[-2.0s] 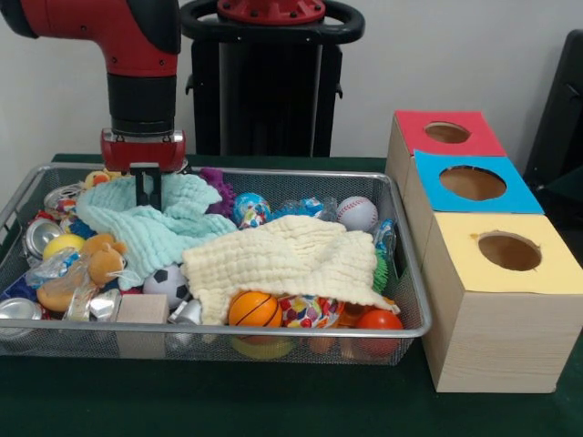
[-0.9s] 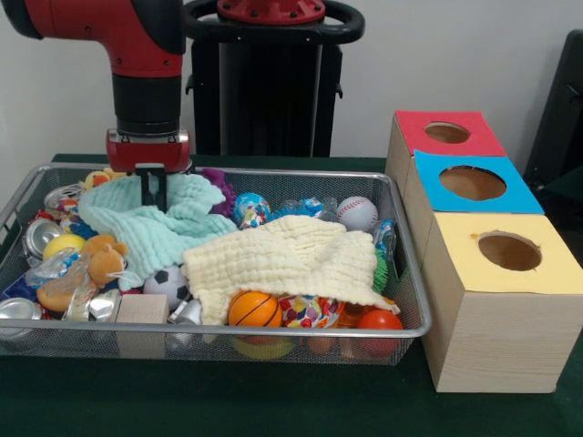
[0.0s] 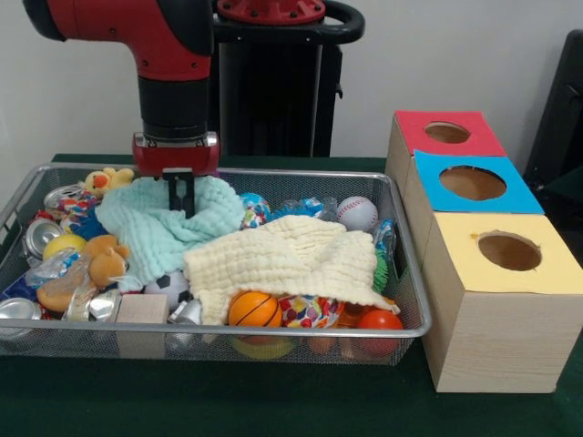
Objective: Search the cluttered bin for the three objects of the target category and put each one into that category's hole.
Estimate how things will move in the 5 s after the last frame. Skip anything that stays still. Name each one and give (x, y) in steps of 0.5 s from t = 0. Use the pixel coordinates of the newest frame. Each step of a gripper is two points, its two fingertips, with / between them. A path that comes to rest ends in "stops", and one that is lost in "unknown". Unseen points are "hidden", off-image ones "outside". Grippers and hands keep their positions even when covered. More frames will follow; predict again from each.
mint green cloth: (166, 225) (172, 228) (178, 232) (186, 236) (192, 237) (200, 241) (199, 240) (219, 253) (259, 254) (311, 263) (343, 307)
gripper: (180, 222)/(180, 222) (195, 218)/(195, 218) (205, 222)/(205, 222) (221, 215)/(221, 215) (225, 206)/(225, 206) (220, 208)/(220, 208) (222, 199)/(222, 199) (240, 194)/(240, 194) (284, 193)/(284, 193) (336, 187)/(336, 187) (371, 184)/(330, 184)

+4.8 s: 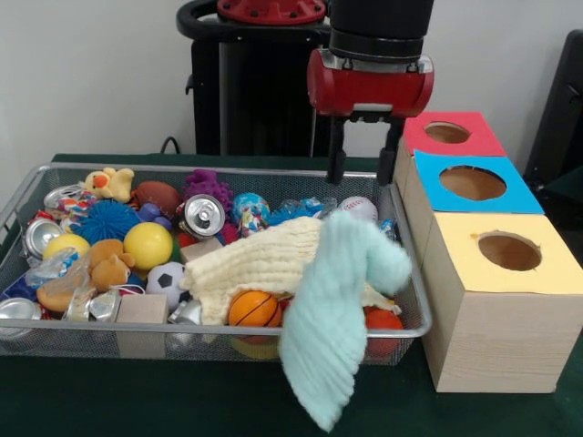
mint green cloth: (339, 305) (352, 313) (357, 316) stops
gripper: (364, 184)/(341, 184) (358, 182)/(317, 181) (343, 180)/(301, 179) (293, 181)/(250, 178) (208, 182)/(164, 177) (158, 184)/(114, 177) (156, 202)/(111, 195) (155, 225)/(111, 219) (142, 232)/(99, 227) (132, 235)/(90, 230) (140, 255)/(99, 250)

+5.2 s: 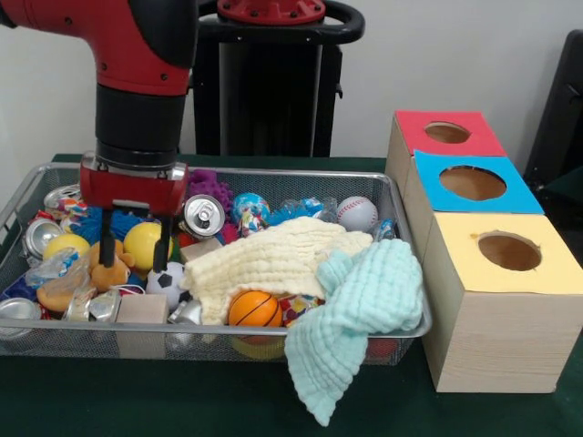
brown plush bear: (111, 264) (111, 264) (110, 264) (110, 264) (110, 264) (112, 265) (111, 268) (107, 268) (109, 263) (122, 246) (143, 224)
gripper: (146, 267)/(106, 263) (158, 280)/(120, 278) (148, 274)/(110, 272) (132, 264)/(93, 260) (125, 266)/(87, 262) (131, 274)/(95, 271) (127, 279)/(92, 276) (111, 280)/(105, 279) (112, 278)/(107, 277) (126, 257)/(120, 256) (146, 235)/(140, 234)

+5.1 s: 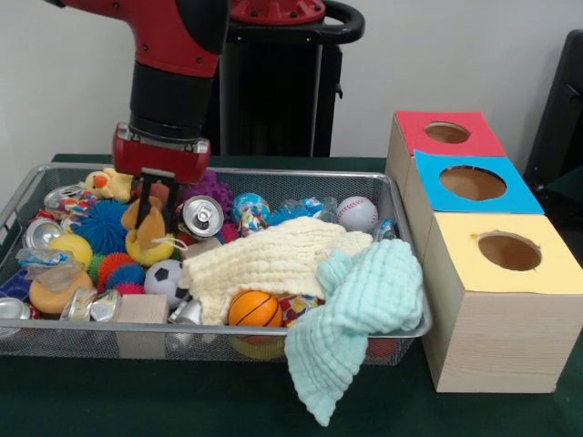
brown plush bear: (145, 222) (203, 200) (252, 179) (294, 153) (321, 138) (354, 124) (419, 93) (436, 91) (410, 116) (418, 128) (431, 129)
gripper: (152, 231)/(146, 230) (204, 210)/(198, 209) (261, 186)/(255, 185) (303, 158)/(297, 158) (327, 145)/(321, 144) (360, 131)/(354, 130) (422, 99)/(416, 98) (439, 97)/(434, 96) (414, 123)/(409, 122) (422, 135)/(417, 135) (436, 135)/(431, 135)

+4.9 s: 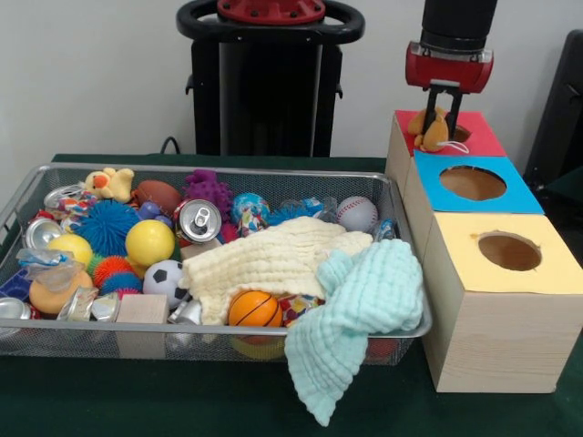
brown plush bear: (430, 129) (435, 129) (445, 130) (455, 130) (465, 129) (472, 128) (474, 127) (469, 127) (449, 124) (438, 125) (439, 126)
gripper: (433, 136)/(428, 135) (438, 136)/(433, 135) (449, 136)/(444, 136) (459, 137)/(454, 136) (470, 136)/(465, 135) (477, 134)/(472, 133) (478, 133)/(473, 133) (477, 133)/(472, 133) (456, 131)/(451, 131) (434, 136)/(429, 135) (435, 138)/(430, 137)

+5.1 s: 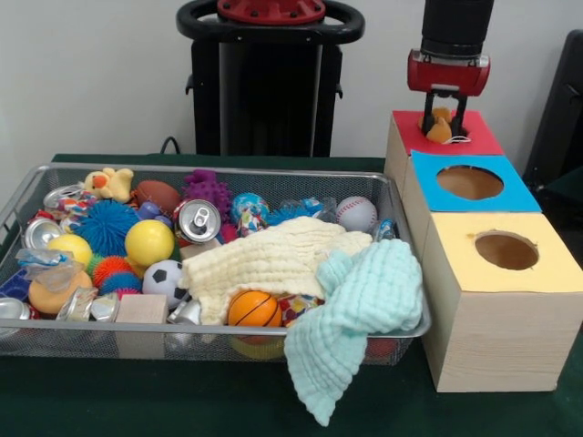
brown plush bear: (439, 127) (441, 126) (440, 127) (439, 126) (441, 126) (441, 126) (442, 127) (441, 132) (439, 140) hidden hidden
gripper: (439, 138)/(429, 137) (451, 140)/(424, 137) (444, 139)/(428, 138) (435, 138)/(431, 138) (437, 138)/(430, 138) (450, 140)/(423, 137) (439, 141)/(429, 140) (435, 150)/(431, 150) (443, 163)/(423, 160) (444, 163)/(421, 160) (430, 162)/(427, 162)

